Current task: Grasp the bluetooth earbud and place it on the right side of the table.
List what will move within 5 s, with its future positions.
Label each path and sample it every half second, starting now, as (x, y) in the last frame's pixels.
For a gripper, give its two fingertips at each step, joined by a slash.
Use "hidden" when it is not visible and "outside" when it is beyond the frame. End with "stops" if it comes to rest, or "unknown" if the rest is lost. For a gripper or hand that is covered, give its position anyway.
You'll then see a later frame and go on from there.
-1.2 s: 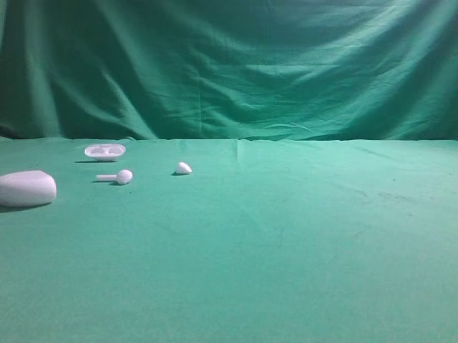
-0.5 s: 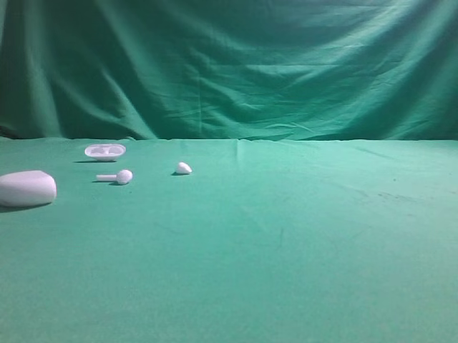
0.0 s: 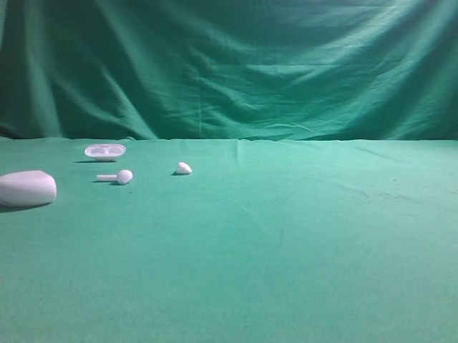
small white bluetooth earbud: (183, 169) (183, 169) (183, 169) (183, 169) (183, 169) (183, 169) (183, 169) (183, 169) (184, 169) (187, 152) (202, 89)
black robot gripper: outside outside outside outside (286, 54)/(301, 58) (215, 99)/(234, 101) (172, 141)/(213, 136) (163, 161)/(206, 155) (162, 176)/(199, 170) (178, 157)/(195, 155) (193, 91)/(211, 90)

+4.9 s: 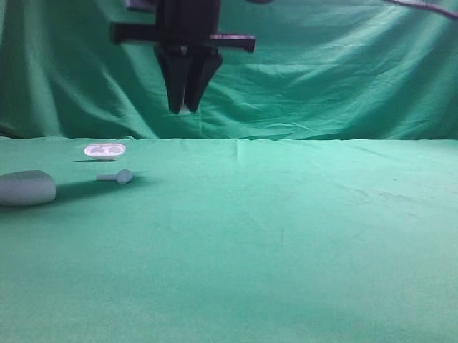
small white bluetooth earbud: (184, 109) (261, 31) (424, 98) (444, 158) (442, 184) stops
black robot gripper: (175, 112)/(193, 111) (252, 31)/(270, 32) (414, 97)/(437, 98) (430, 161)/(455, 161) (404, 177)/(457, 176) (449, 29)/(457, 29) outside outside outside outside outside

